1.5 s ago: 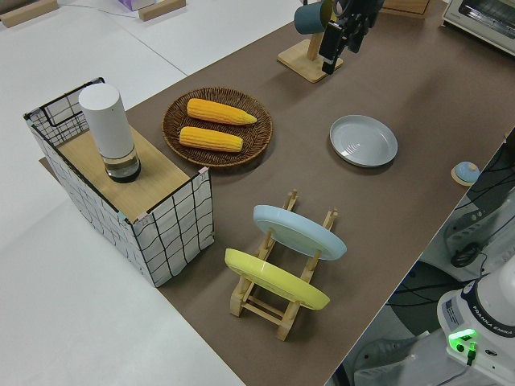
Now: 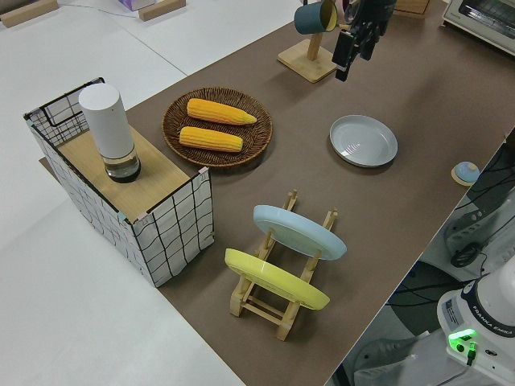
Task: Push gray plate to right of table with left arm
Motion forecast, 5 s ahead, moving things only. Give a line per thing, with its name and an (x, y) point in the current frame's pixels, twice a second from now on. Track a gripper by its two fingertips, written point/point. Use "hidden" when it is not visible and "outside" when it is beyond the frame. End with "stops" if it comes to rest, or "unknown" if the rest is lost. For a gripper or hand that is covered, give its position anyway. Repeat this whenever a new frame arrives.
gray plate: (364, 141) (364, 141) (364, 141) (364, 141) (364, 141) (365, 141) (366, 141) (368, 140) (376, 134) (399, 112) (417, 94)
black robot gripper: (340, 79)/(365, 58) (343, 103)/(367, 82) (345, 124)/(368, 104) (346, 145)/(369, 124) (348, 163)/(369, 143) (349, 163)/(363, 150) (350, 163)/(358, 156) (353, 162)/(356, 159) (361, 155)/(365, 152) (387, 132)/(390, 128) (407, 112)/(410, 109)

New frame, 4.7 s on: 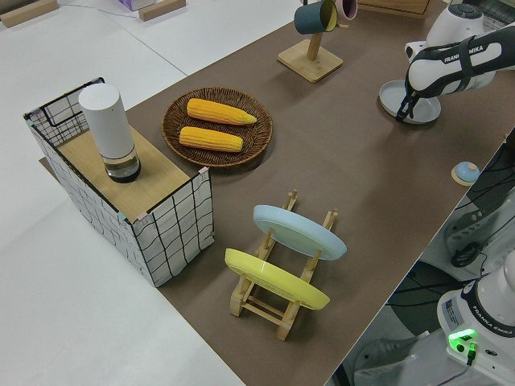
gray plate: (410, 102) (424, 86) (429, 78) (433, 71) (436, 65) stops
black robot gripper: (398, 121)/(402, 117) (415, 104)/(418, 101) (420, 97)/(426, 92) (424, 91)/(433, 83) (427, 86)/(440, 75) (425, 83)/(442, 67) (413, 84)/(431, 66) (397, 85)/(417, 65) (373, 86)/(395, 66) (349, 86)/(373, 66) (335, 87)/(360, 67)

